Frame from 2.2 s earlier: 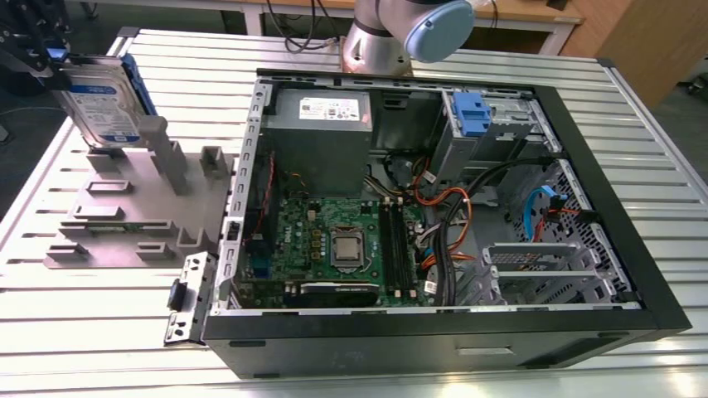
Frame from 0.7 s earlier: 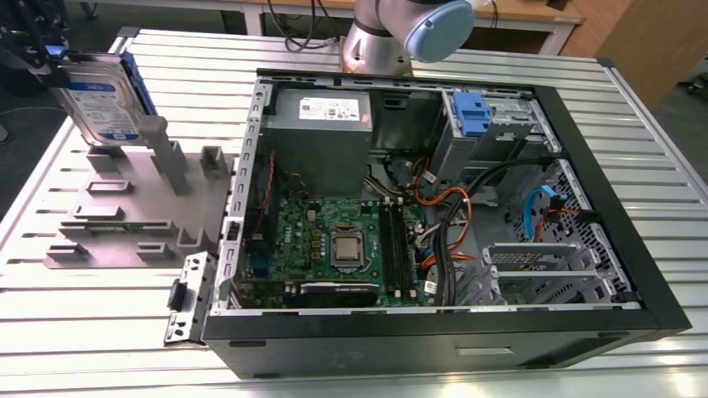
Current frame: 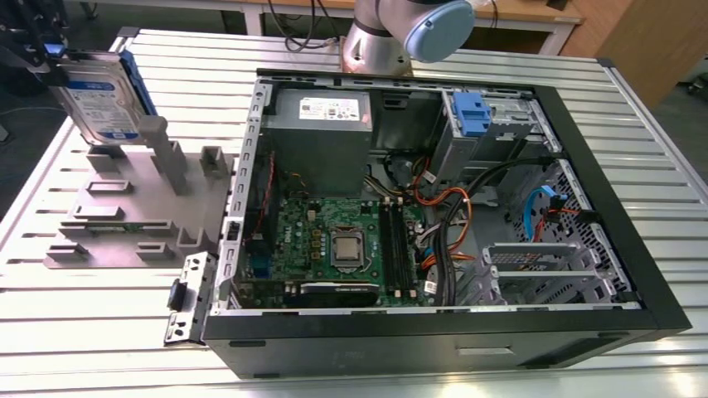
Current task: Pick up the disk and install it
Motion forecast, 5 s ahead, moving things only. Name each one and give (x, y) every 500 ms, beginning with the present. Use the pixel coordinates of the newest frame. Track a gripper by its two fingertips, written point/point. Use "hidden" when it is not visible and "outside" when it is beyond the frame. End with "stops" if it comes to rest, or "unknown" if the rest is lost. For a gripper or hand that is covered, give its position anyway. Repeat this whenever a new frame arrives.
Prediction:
gripper: (70, 70)/(60, 83) (69, 69)/(60, 82) (68, 68)/(59, 81) (67, 66)/(57, 79) (66, 65)/(57, 78) (66, 64)/(56, 77) (65, 63)/(56, 76) (64, 61)/(54, 74) stops

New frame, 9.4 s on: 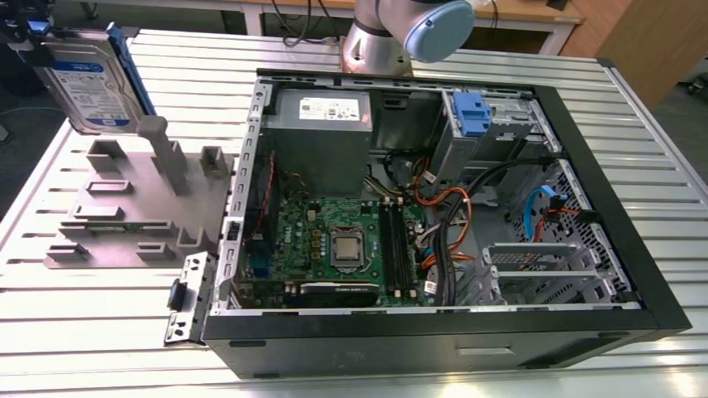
gripper: (56, 51)/(46, 64) (56, 50)/(45, 63) (55, 49)/(44, 62) (54, 48)/(43, 61) (53, 47)/(42, 60) (52, 45)/(41, 58) (51, 44)/(40, 57) (51, 43)/(40, 56) stops

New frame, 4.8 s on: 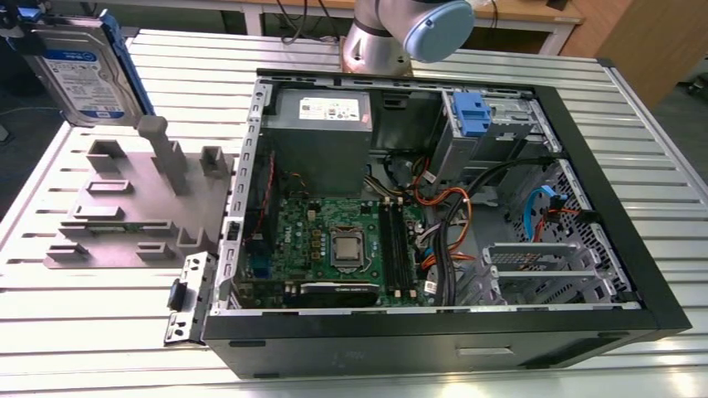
gripper: (48, 40)/(37, 53) (48, 39)/(37, 52) (47, 37)/(35, 50) (46, 35)/(34, 48) (45, 35)/(34, 48) (45, 34)/(33, 47) (43, 32)/(31, 44) (41, 29)/(30, 42) stops

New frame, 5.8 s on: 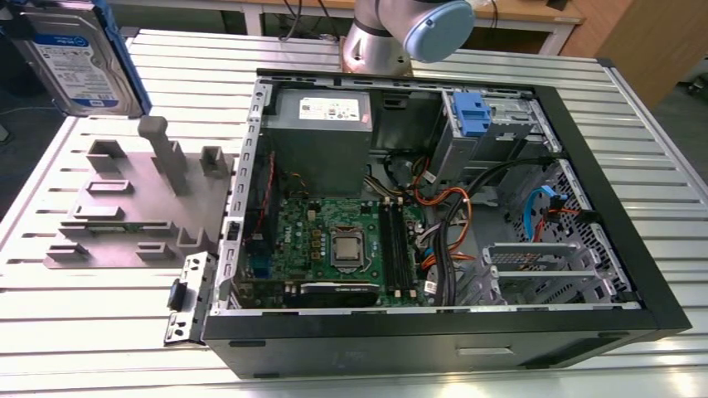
gripper: (39, 24)/(27, 37) (40, 23)/(28, 36) (40, 23)/(28, 36) (39, 23)/(28, 36) (39, 23)/(28, 36) (39, 23)/(28, 36) (39, 23)/(28, 36) (39, 23)/(28, 36) (39, 22)/(27, 35) (35, 16)/(23, 29) (31, 10)/(19, 23)

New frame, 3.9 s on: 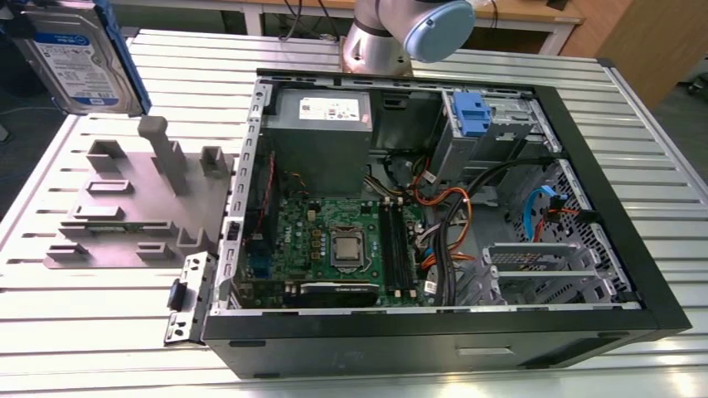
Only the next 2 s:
gripper: (39, 23)/(28, 36) (36, 17)/(24, 30) (32, 11)/(20, 24) stops

